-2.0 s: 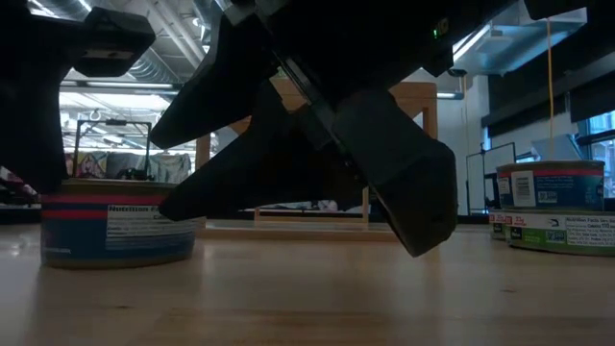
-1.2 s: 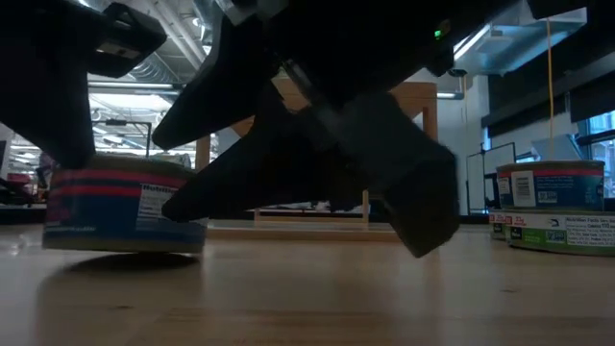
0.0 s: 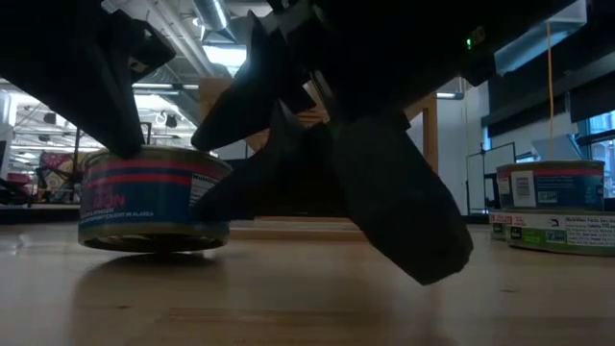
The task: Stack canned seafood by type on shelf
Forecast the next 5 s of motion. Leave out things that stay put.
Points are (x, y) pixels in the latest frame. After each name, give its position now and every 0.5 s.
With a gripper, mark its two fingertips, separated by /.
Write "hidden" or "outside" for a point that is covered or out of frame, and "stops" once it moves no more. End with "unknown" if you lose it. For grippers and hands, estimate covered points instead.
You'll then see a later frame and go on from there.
blue salmon can: (155, 199) (170, 193) (175, 193) (172, 193) (177, 192) (179, 192) (183, 187) (190, 178) (206, 158) (244, 109) (321, 37)
robot's left gripper: (130, 153)/(130, 153) (151, 142)/(151, 142) (157, 142)/(157, 142) (157, 142)/(157, 142) (159, 139)/(159, 139) (167, 137)/(167, 137) (173, 121)/(173, 121) (177, 114)/(177, 114) (183, 105)/(179, 102) outside outside
robot's right gripper: (196, 199)/(197, 137) (203, 188)/(205, 123) (213, 189)/(222, 130) (210, 193)/(218, 133) (203, 191)/(216, 126) (195, 203)/(209, 126) (212, 219)/(219, 145) (212, 213)/(218, 157) (216, 206)/(220, 160) (253, 139)/(252, 91) (348, 50)/(342, 21)

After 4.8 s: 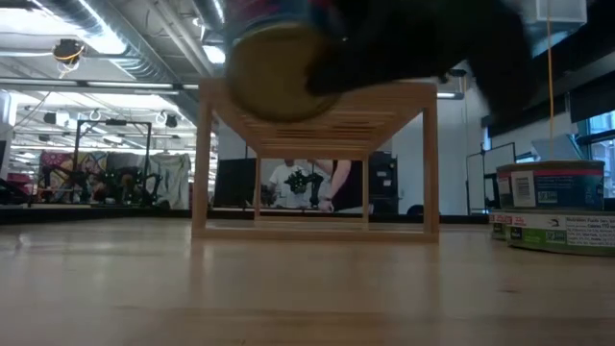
blue salmon can: (285, 53) (375, 12) (397, 2) (390, 29) (390, 37) (389, 37) (387, 23) (368, 27) (351, 41) (350, 49) (353, 53)
robot's left gripper: outside outside outside outside (338, 25)/(338, 25) (338, 18)/(338, 18) (337, 18)/(337, 18) (337, 18)/(337, 18) (337, 18)/(336, 18) (332, 29)/(332, 29) (342, 31)/(341, 31)
robot's right gripper: (305, 77)/(301, 42) (391, 15)/outside outside (404, 39)/(399, 14) (407, 50)/(399, 26) (404, 45)/(396, 21) (402, 28)/(397, 6) (380, 22)/(375, 8) (362, 50)/(356, 35) (365, 61)/(360, 46) (363, 64)/(357, 47)

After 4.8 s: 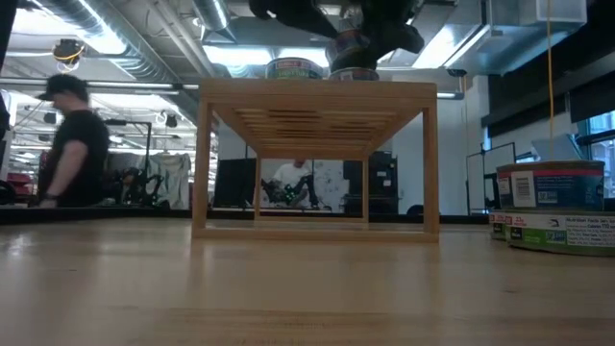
robot's left gripper: (337, 36)/(337, 36) (343, 37)/(343, 38) (346, 48)/(346, 48) (347, 46)/(347, 46) (343, 50)/(343, 50) (343, 50)/(343, 50) (334, 40)/(334, 40) (334, 8)/(334, 8) outside outside outside
robot's right gripper: (365, 61)/(359, 47) (362, 65)/(355, 48) (361, 64)/(353, 48) (359, 64)/(350, 48) (354, 62)/(344, 46) (350, 59)/(341, 42) (357, 38)/(347, 25) (443, 26)/(423, 24) outside (564, 3)/(538, 33) (552, 82)/(547, 103)

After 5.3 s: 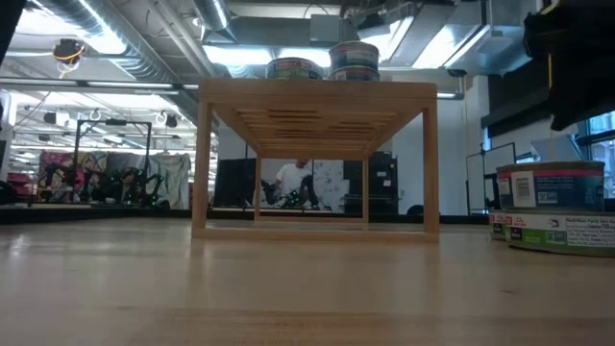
blue salmon can: (551, 186) (551, 186) (551, 186) (551, 186) (551, 186) (551, 186) (552, 186) (559, 184) (571, 182) (567, 179) (563, 173)
green tuna can: (566, 233) (566, 233) (566, 233) (566, 233) (566, 233) (566, 233) (566, 233) (569, 233) (579, 234) (577, 234) (573, 235)
robot's left gripper: outside outside outside (584, 113)/(584, 113) (592, 103)/(592, 104) (592, 103)/(592, 103) (591, 101)/(592, 102) (591, 102)/(591, 103) (589, 103)/(589, 104) (578, 108)/(579, 109) (584, 92)/(596, 104)
robot's right gripper: (552, 108)/(558, 125) (554, 132)/(565, 145) (554, 141)/(563, 154) (553, 140)/(558, 156) (535, 149)/(532, 163) (549, 168)/(542, 180) (556, 165)/(547, 178) (560, 177)/(557, 182) (559, 177)/(559, 178) (562, 175)/(562, 176) (552, 172)/(552, 172)

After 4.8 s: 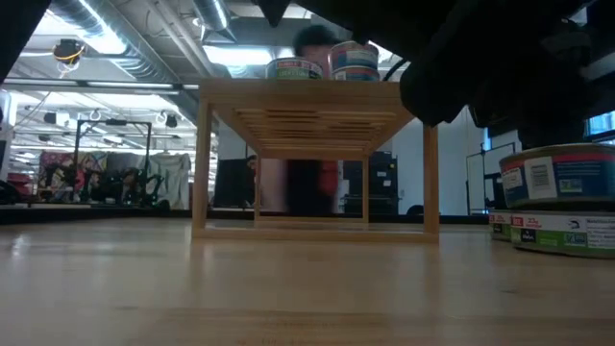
blue salmon can: (560, 177) (568, 168) (569, 148) (545, 107) (489, 43) (426, 36) (393, 53) (382, 62) (371, 71) stops
robot's left gripper: (591, 91)/(597, 95) (569, 99)/(583, 123) (572, 90)/(588, 119) (546, 30)/(569, 53) outside outside outside (390, 15)/(398, 26) (372, 43)/(379, 52) (371, 45)/(378, 54) (373, 40)/(380, 49)
robot's right gripper: (553, 172)/(553, 172) (559, 168)/(559, 168) (555, 152)/(555, 152) (550, 121)/(550, 121) (492, 51)/(492, 51) (442, 35)/(442, 35) (407, 64)/(407, 64) (394, 77)/(394, 77) (393, 78)/(393, 78) (390, 73)/(395, 81) (377, 59)/(384, 71)

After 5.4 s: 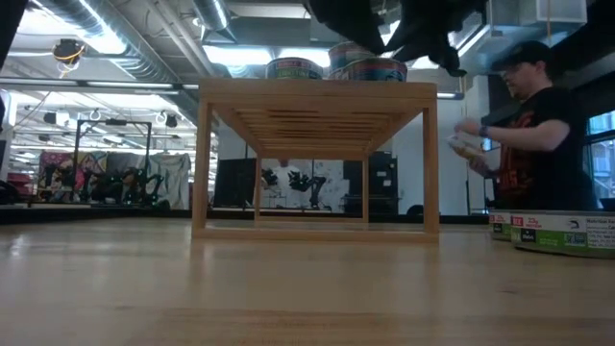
robot's left gripper: (373, 44)/(382, 51) (373, 60)/(382, 69) (373, 59)/(382, 68) (386, 29)/(396, 35) (389, 20)/(398, 25) stops
robot's right gripper: (386, 49)/(391, 60) (435, 10)/(436, 23) (515, 10)/(507, 25) (573, 91)/(570, 102) (576, 128)/(572, 137) (590, 129)/(588, 140) (591, 150)/(586, 165) (588, 182)/(592, 189) (585, 187)/(589, 195) (602, 214)/(605, 222) (603, 215)/(605, 227)

